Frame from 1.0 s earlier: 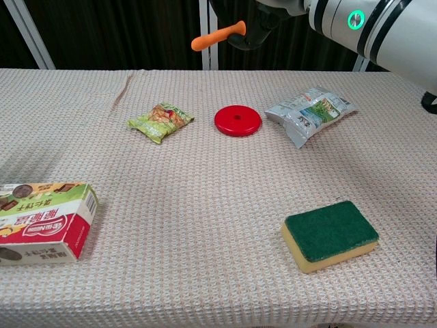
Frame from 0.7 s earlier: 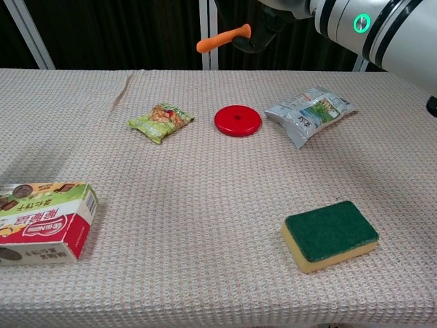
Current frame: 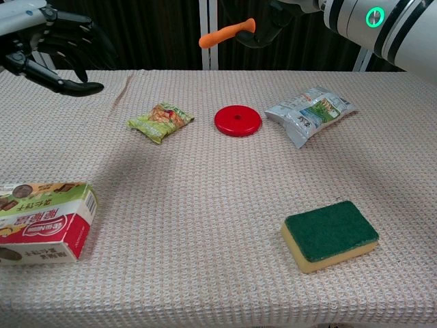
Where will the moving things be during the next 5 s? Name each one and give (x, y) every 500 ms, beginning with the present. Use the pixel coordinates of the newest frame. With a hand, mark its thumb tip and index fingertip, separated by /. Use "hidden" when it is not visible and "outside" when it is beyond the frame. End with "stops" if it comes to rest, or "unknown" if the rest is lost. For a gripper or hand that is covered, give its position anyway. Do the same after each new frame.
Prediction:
orange clay stick: (227, 33) (229, 45) (221, 61) (212, 70) (207, 77) (205, 79) (205, 82) (205, 85) (205, 87) (214, 82) (262, 49)
left robot hand: (102, 87)/(115, 56) (147, 92)/(160, 70) (169, 100)/(176, 85) (184, 102)/(184, 88) (191, 102)/(188, 90) (192, 101)/(189, 89) (191, 101)/(189, 89) (190, 102)/(189, 91) (190, 102)/(189, 91) (181, 103)/(178, 91) (139, 97)/(135, 86)
right robot hand: (238, 36)/(236, 22) (240, 45)/(236, 33) (231, 61)/(228, 50) (222, 70)/(219, 60) (216, 78)/(214, 67) (213, 80)/(211, 70) (214, 83)/(212, 73) (215, 87)/(213, 76) (215, 88)/(212, 77) (225, 82)/(223, 72) (273, 48)/(271, 37)

